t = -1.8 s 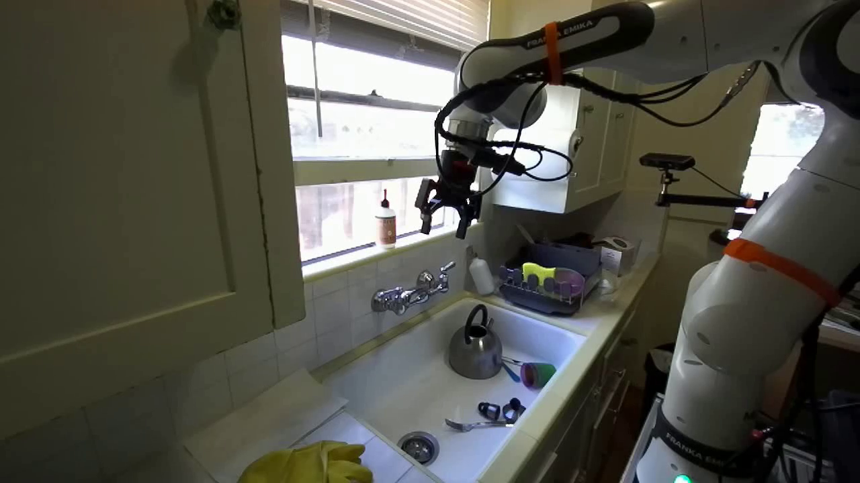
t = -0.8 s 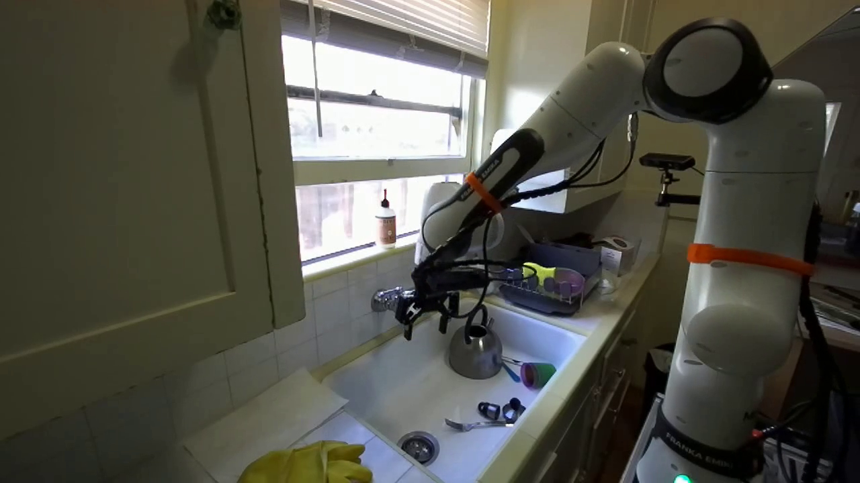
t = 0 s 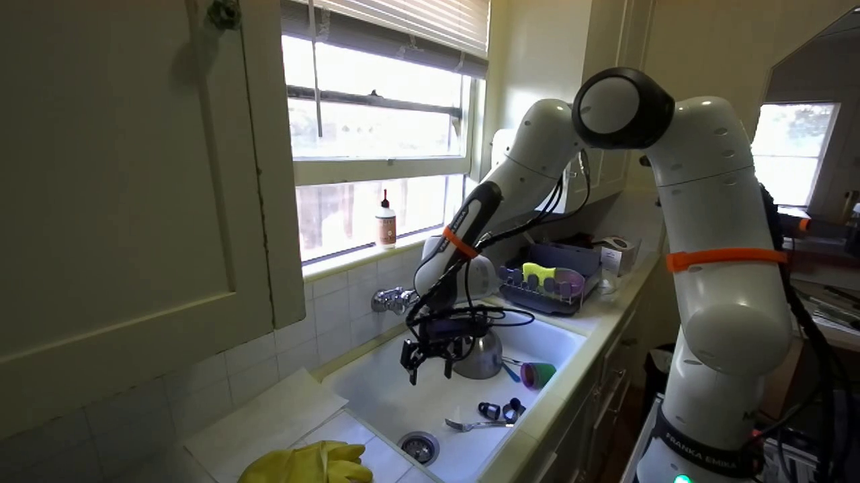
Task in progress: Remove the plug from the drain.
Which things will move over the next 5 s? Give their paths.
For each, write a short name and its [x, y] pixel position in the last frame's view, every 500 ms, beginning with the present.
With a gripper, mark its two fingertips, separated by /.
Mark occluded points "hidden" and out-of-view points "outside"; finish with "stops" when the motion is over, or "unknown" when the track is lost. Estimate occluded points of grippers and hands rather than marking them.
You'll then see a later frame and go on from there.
gripper: [447, 377]/[415, 383] [447, 397]/[417, 407] [441, 418]/[412, 428] [437, 427]/[408, 437] [431, 434]/[403, 445] [420, 442]/[396, 451] [405, 451]/[398, 453] [403, 451]/[403, 451] [402, 443]/[398, 444] [421, 429]/[403, 439] [434, 419]/[412, 435]

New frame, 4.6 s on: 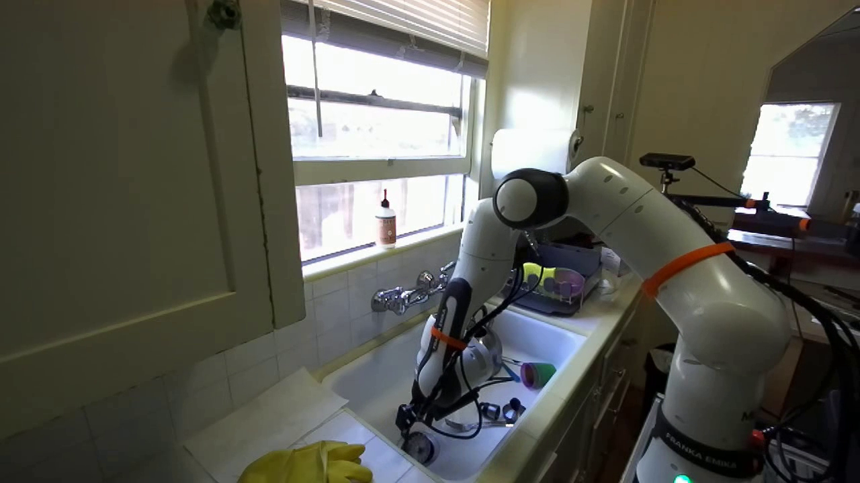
round metal drain plug: [418, 448] [418, 448] [418, 448] [416, 446] [413, 434] [415, 426] [416, 418] [418, 401] [426, 400] [428, 406] [429, 407]
gripper: [426, 425]/[405, 437] [435, 420]/[415, 436] [431, 432]/[420, 442] [425, 436]/[424, 438] [417, 428]/[416, 429] [430, 423]/[429, 424] [428, 419]/[426, 419] [432, 401]/[430, 401] [440, 401]/[435, 399] [451, 401]/[430, 396] [456, 399]/[428, 394]

